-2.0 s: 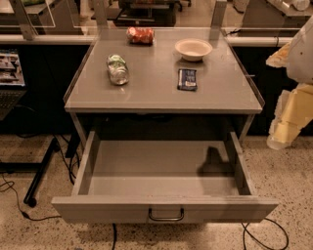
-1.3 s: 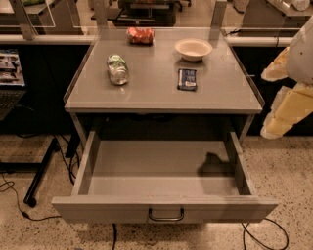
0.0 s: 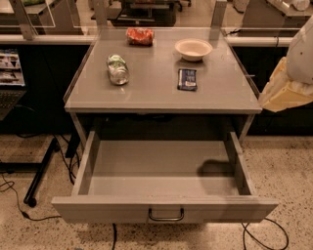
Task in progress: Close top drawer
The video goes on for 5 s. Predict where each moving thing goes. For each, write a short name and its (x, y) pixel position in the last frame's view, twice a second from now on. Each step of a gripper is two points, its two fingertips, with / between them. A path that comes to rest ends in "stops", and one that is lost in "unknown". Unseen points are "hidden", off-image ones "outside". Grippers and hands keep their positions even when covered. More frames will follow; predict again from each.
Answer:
gray drawer with metal handle: (164, 173) (164, 173) (164, 173) (164, 173) (164, 173) (164, 173) (164, 173) (164, 173) (164, 173) (164, 166) (164, 159)
robot gripper with yellow fingers: (263, 106)/(260, 100) (267, 129)/(267, 84) (262, 159)/(263, 128) (253, 182)/(253, 176) (244, 196)/(243, 190) (235, 210)/(235, 204) (229, 224)/(230, 218) (221, 231)/(222, 226) (209, 226)/(210, 221) (201, 212)/(202, 208) (194, 202)/(195, 198)

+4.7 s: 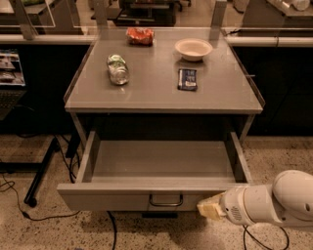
gray drawer with metal handle: (164, 163) (164, 157) (164, 151) (163, 143) (163, 139) (163, 139) (163, 138) (163, 138) (163, 129) (163, 121) (163, 121)
robot gripper with yellow fingers: (198, 208)/(200, 203) (191, 199)/(193, 196) (187, 191)/(189, 187) (186, 184)/(188, 180) (188, 178)/(191, 175) (189, 174)/(191, 171) (187, 172)/(190, 169) (187, 169)/(190, 166) (191, 154)/(194, 151) (194, 143)/(197, 140) (196, 145)/(199, 143)

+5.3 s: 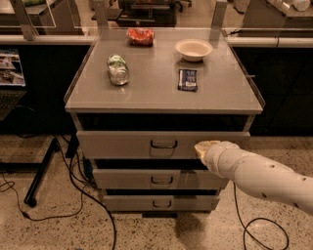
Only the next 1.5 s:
robot gripper with yellow fingers: (195, 146)/(199, 144) (196, 146)/(199, 143) (188, 152)/(211, 139) (179, 159)/(223, 135)

